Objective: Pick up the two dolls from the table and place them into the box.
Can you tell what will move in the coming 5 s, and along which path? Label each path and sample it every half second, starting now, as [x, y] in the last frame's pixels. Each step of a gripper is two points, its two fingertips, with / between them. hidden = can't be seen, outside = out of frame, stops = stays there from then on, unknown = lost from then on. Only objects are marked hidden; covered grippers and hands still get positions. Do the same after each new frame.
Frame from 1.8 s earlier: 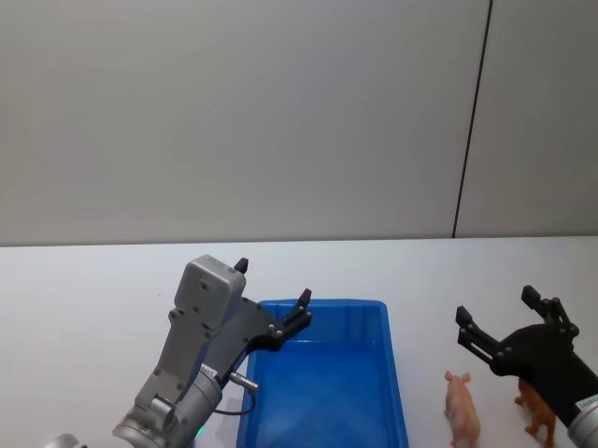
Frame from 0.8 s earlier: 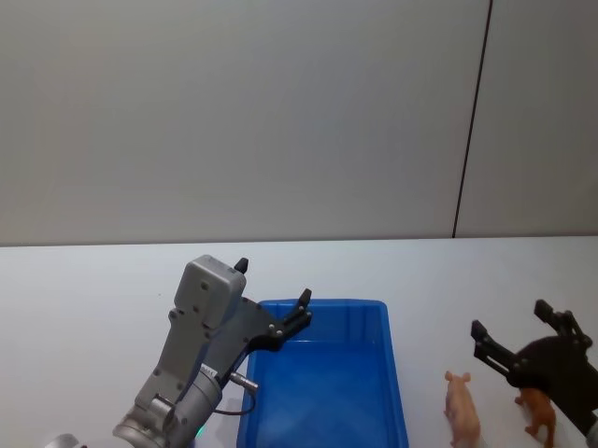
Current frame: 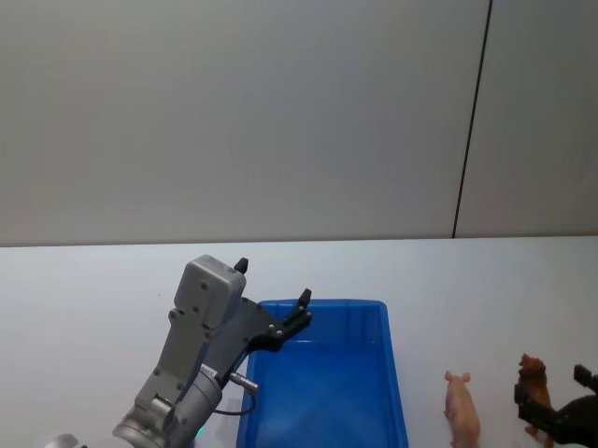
brown toy lion: [536, 399] [536, 399] [536, 399] [535, 373] [493, 318] [415, 305] [367, 363] [329, 409] stops
robot's right gripper: [517, 390]/[574, 371] [515, 416]/[564, 401] [528, 419]/[553, 412] [535, 393]/[550, 389] [493, 342]/[507, 336] [422, 330]/[435, 322] [348, 357]/[373, 338] [362, 365]/[407, 334] [419, 377]/[468, 349] [438, 412]/[488, 386] [441, 426]/[483, 407]

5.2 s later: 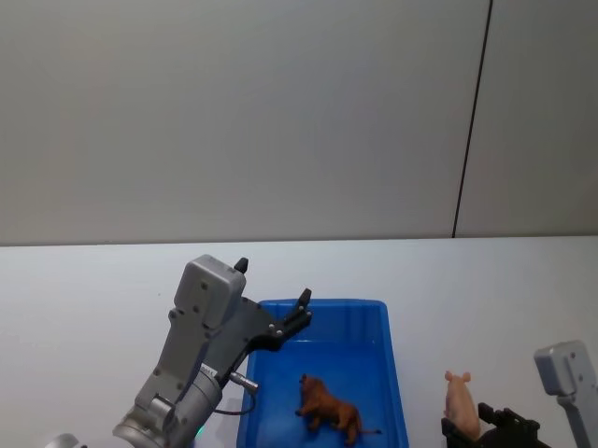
pink toy pig: [462, 411] [457, 388] [439, 341] [370, 347] [306, 396] [294, 401] stops
robot's left gripper: [243, 263]/[302, 292] [243, 263]/[302, 292] [243, 263]/[302, 292] [243, 263]/[302, 292] [243, 263]/[302, 292] [243, 263]/[302, 292] [240, 265]/[299, 294] [194, 295]/[256, 322] [145, 363]/[209, 385] [142, 400]/[203, 421] [145, 415]/[204, 436]
robot's right gripper: [443, 426]/[478, 410] [453, 407]/[473, 399] [439, 357]/[459, 347] [377, 338]/[396, 326] [336, 356]/[376, 329] [385, 360]/[431, 329] [428, 361]/[475, 331] [440, 362]/[487, 331] [443, 362]/[491, 331] stops

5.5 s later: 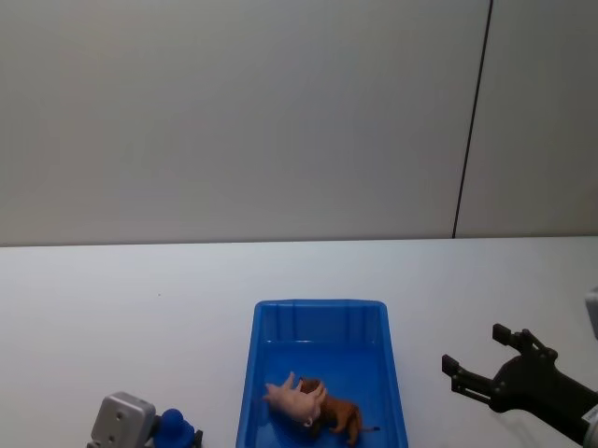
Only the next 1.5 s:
blue toy figure: [174, 435] [208, 425] [242, 414] [276, 404]
robot's left gripper: [156, 421]/[195, 436] [170, 391]/[196, 401] [229, 327]/[255, 341] [295, 293]/[346, 328]

